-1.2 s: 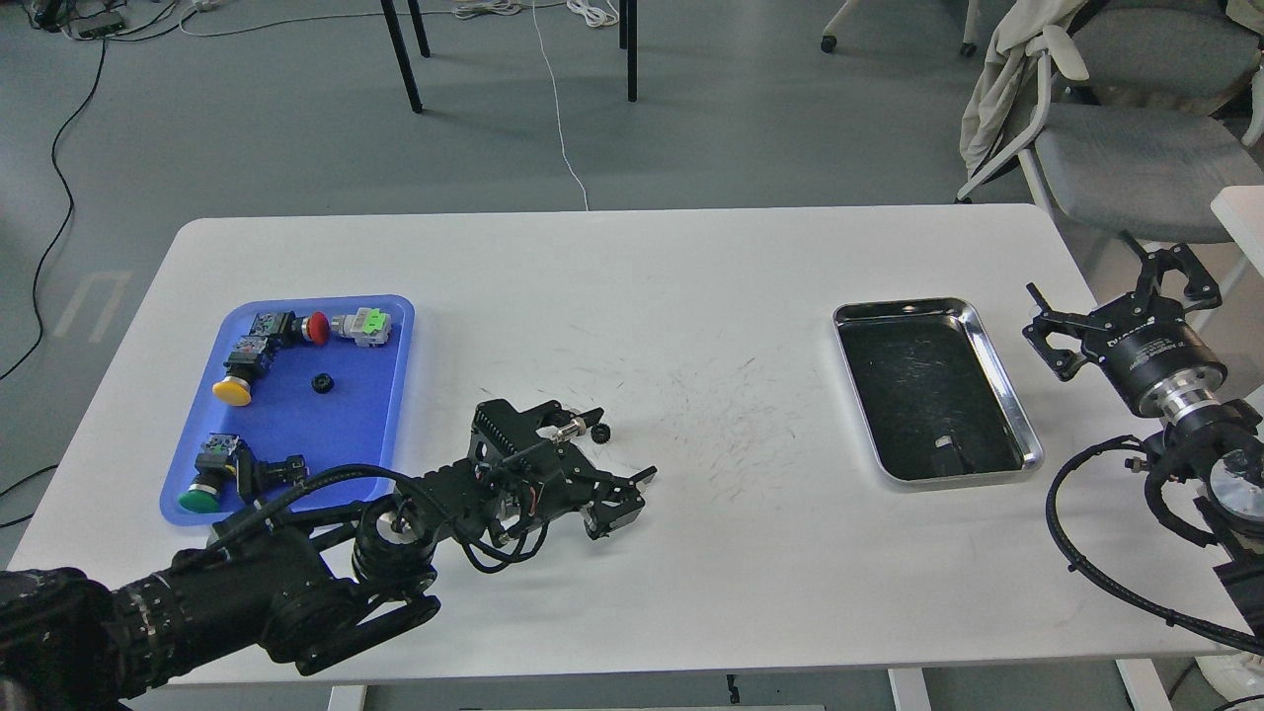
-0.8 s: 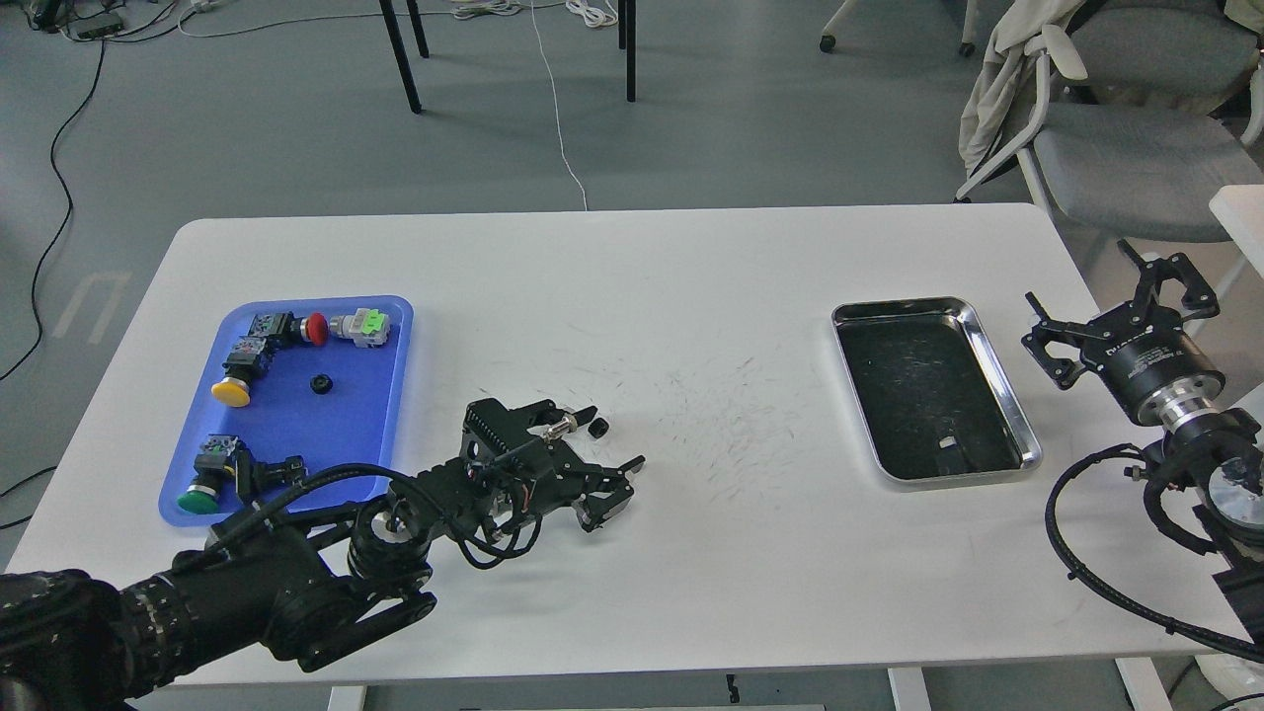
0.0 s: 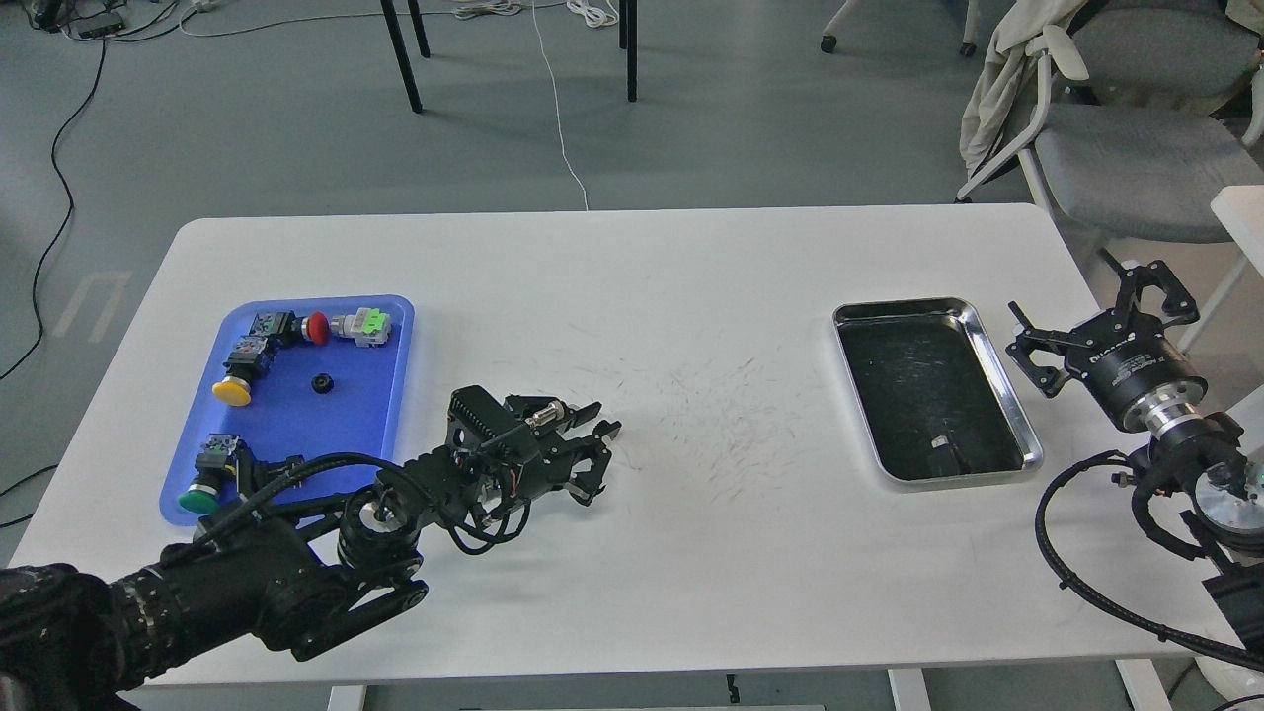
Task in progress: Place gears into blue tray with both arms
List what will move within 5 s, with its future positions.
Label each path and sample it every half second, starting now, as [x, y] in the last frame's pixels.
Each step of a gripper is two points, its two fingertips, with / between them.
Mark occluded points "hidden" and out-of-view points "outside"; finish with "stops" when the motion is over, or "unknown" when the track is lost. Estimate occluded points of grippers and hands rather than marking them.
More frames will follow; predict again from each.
small black gear: [604, 427] [577, 423] [561, 431] [562, 431] [564, 431] hidden hidden hidden [324, 421] stops
robot's left gripper: [616, 420]/[610, 415] [533, 304]/[500, 289] [578, 425]/[518, 392] [604, 443]/[565, 414] [582, 438]/[580, 437] [562, 340]/[559, 338] [350, 294]/[347, 294] [324, 385]/[321, 384] [354, 398]/[284, 396] [282, 240]/[215, 263] [291, 128]/[300, 204]
robot's right gripper: [1103, 256]/[1021, 304] [1108, 247]/[1025, 295] [1109, 246]/[1026, 294] [1111, 244]/[1028, 293] [1111, 242]/[1028, 291] [1108, 239]/[1025, 288] [1111, 229]/[1027, 279] [1113, 228]/[1031, 281] [1114, 230]/[1031, 283] [1109, 207]/[1024, 262] [1059, 184]/[973, 239]

